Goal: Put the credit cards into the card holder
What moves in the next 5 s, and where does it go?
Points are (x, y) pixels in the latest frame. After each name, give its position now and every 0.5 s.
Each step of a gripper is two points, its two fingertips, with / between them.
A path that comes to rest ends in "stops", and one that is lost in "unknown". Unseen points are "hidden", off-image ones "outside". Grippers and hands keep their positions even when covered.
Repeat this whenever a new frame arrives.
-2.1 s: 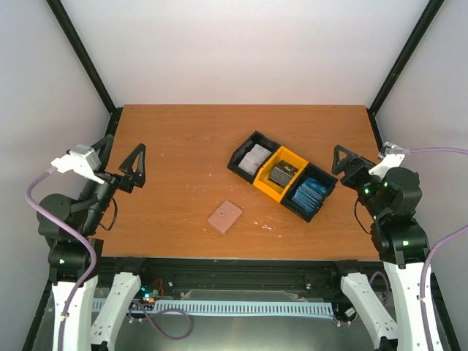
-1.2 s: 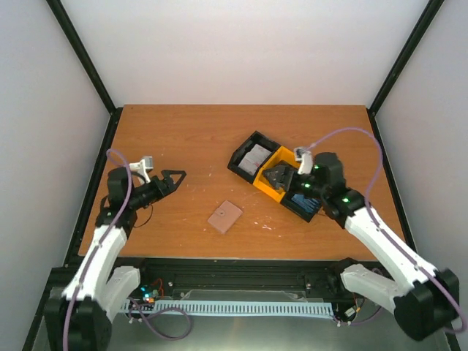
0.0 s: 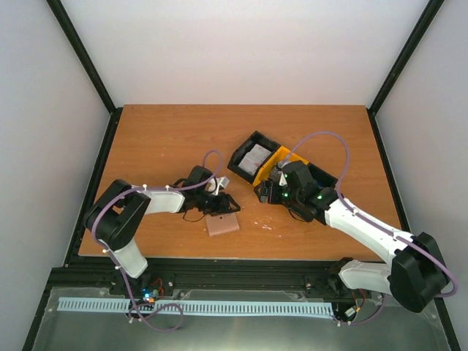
pink card holder: (222, 224) (216, 230) (217, 230) (214, 230) (211, 227) (212, 223) (213, 222) (214, 215) (214, 214) (214, 213) (215, 209)
robot's left gripper: (233, 211)/(240, 209) (226, 223)/(233, 223) (199, 234)/(209, 228) (200, 237)/(208, 229) (203, 233)/(209, 226) (206, 224)/(211, 218) (210, 224)/(212, 223) (211, 217)/(212, 216) (212, 216)/(213, 215) (210, 217)/(211, 216) (211, 212)/(212, 211)
robot's right gripper: (255, 189)/(275, 190) (240, 200)/(258, 199) (217, 220)/(229, 216) (218, 229)/(225, 227) (216, 227)/(222, 227) (217, 225)/(222, 226) (217, 225)/(223, 225) (222, 211)/(233, 210) (212, 208)/(224, 206) (218, 214)/(227, 213) (233, 209)/(241, 208)

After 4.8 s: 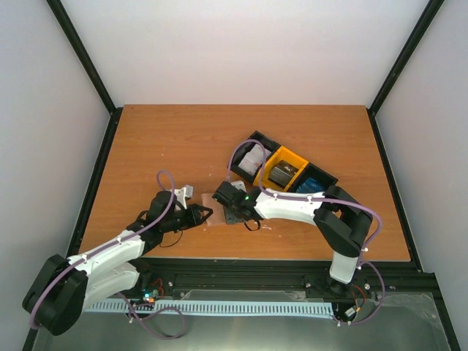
pink card holder: (214, 210) (215, 208) (216, 207) (216, 207) (218, 210) (222, 212) (221, 207) (221, 205) (224, 205) stops
robot's left gripper: (211, 212)/(212, 211) (212, 209)/(213, 209) (213, 210)/(214, 210) (213, 209)/(214, 209) (206, 212)/(218, 207) (203, 217)/(220, 211) (209, 212)/(225, 208) (211, 209)/(223, 207) (216, 205)/(219, 204) (212, 206)/(223, 205) (215, 204)/(226, 203)
robot's right gripper: (234, 213)/(239, 212) (222, 206)/(234, 204) (226, 205)/(232, 205) (227, 205)/(232, 204) (232, 207)/(232, 207) (234, 211)/(235, 211) (232, 205)/(232, 205) (237, 204)/(237, 204) (238, 205)/(239, 205) (237, 205)/(237, 205) (234, 201)/(234, 201)

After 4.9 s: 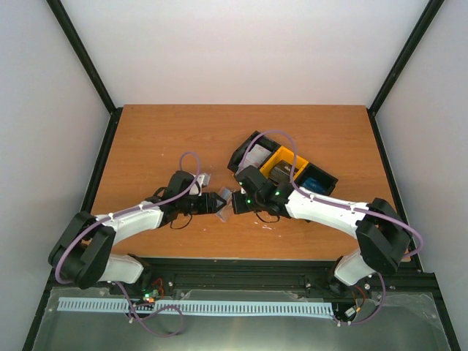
pink card holder: (225, 205) (227, 206) (231, 206) (233, 206) (236, 207) (240, 208) (244, 207) (249, 206) stops
robot's left gripper: (214, 204)/(226, 203) (216, 206)/(224, 205) (220, 207)/(227, 206) (222, 205)/(230, 203) (227, 205)/(232, 204) (232, 206)/(235, 206) (234, 206)/(238, 205) (238, 208)/(241, 208) (239, 203)/(239, 203) (231, 205)/(231, 205) (232, 205)/(232, 205)
robot's right gripper: (234, 201)/(234, 201) (237, 201)/(237, 201) (242, 204)/(242, 204) (248, 205)/(248, 205) (250, 207)/(251, 207) (250, 207)/(251, 207) (245, 202)/(245, 202) (241, 200)/(241, 200) (244, 201)/(247, 201) (255, 196)/(266, 196) (240, 203)/(255, 201)

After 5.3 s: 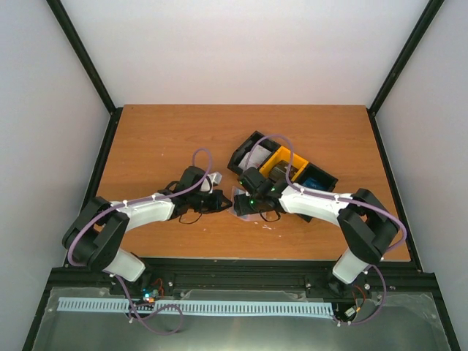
robot's left gripper: (232, 205)/(232, 205) (231, 205)/(231, 205) (231, 205)/(231, 205) (231, 205)/(231, 205) (231, 205)/(231, 205) (227, 207)/(229, 206) (219, 205)/(227, 204) (222, 202)/(228, 201) (225, 201)/(232, 200) (232, 201)/(239, 202) (235, 195)/(244, 197)
robot's right gripper: (235, 207)/(251, 205) (240, 207)/(254, 205) (248, 204)/(265, 201) (258, 198)/(264, 197) (250, 193)/(250, 193) (241, 206)/(253, 204) (237, 206)/(254, 203) (235, 199)/(253, 196) (244, 188)/(260, 187) (281, 171)/(296, 168) (280, 171)/(294, 166)

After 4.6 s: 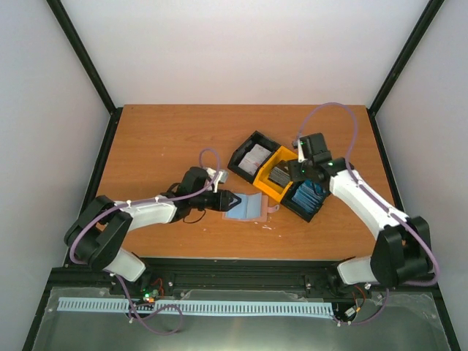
black credit card: (286, 170) (286, 170) (286, 170) (286, 170) (286, 170) (286, 170) (287, 169) (288, 169) (289, 167) (290, 157) (278, 166)
robot's left gripper: (234, 200)/(241, 201) (233, 195)/(243, 197) (211, 179)/(226, 181) (209, 174)/(224, 176) (210, 174)/(224, 176) (210, 174)/(225, 176) (210, 174)/(225, 176) (210, 174)/(225, 176) (210, 174)/(225, 176) (209, 172)/(225, 174) (208, 169)/(227, 173)
robot's right gripper: (289, 169)/(305, 166) (279, 175)/(293, 169) (276, 171)/(288, 164) (279, 169)/(287, 164) (280, 171)/(288, 166) (282, 171)/(290, 167) (285, 170)/(293, 166) (291, 164)/(295, 161) (293, 165)/(296, 163) (295, 156)/(295, 156) (280, 165)/(280, 165)

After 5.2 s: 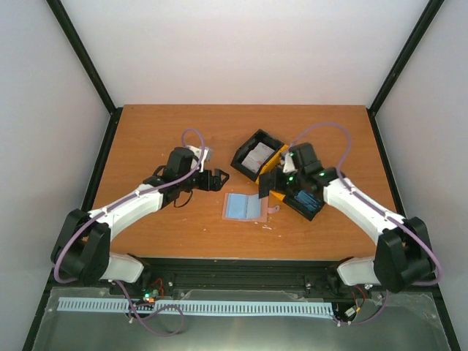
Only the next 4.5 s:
black credit card: (264, 186) (249, 202) (251, 204) (248, 205) (247, 205) (247, 207) (246, 208) (244, 207) stops
robot's left gripper: (210, 173)/(229, 177) (216, 196)/(228, 195) (218, 203)/(226, 202) (220, 203)/(223, 202) stops
robot's right gripper: (265, 184)/(265, 184) (250, 201)/(250, 201) (252, 203)/(252, 203) (248, 205)/(249, 205) (246, 204)/(246, 204) (246, 207)/(246, 207) (248, 207)/(248, 208) (245, 205)/(245, 205) (241, 206)/(243, 208) (239, 204)/(248, 208)

